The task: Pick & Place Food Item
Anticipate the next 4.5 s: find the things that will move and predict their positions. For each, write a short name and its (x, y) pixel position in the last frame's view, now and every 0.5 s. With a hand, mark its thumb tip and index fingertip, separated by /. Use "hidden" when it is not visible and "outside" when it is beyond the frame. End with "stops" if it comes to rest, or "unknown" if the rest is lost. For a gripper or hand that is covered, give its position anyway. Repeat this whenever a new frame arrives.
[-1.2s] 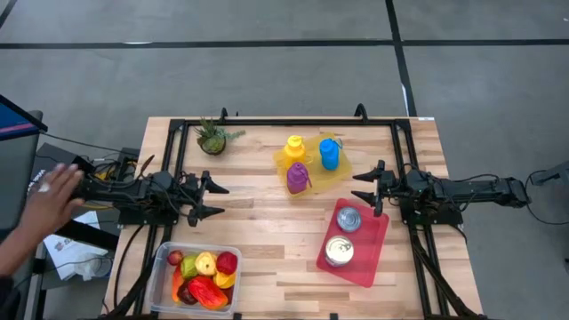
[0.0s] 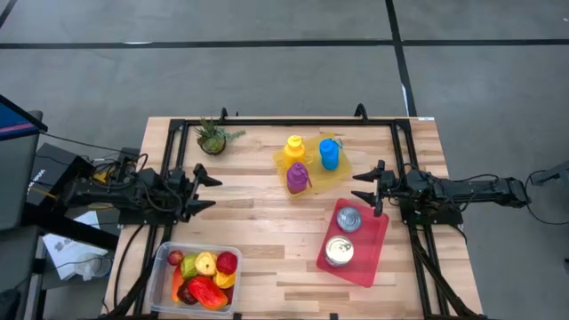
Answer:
hand on the right: outside outside outside outside (515, 82)/(501, 91) outside outside outside (527, 92)/(514, 101) outside

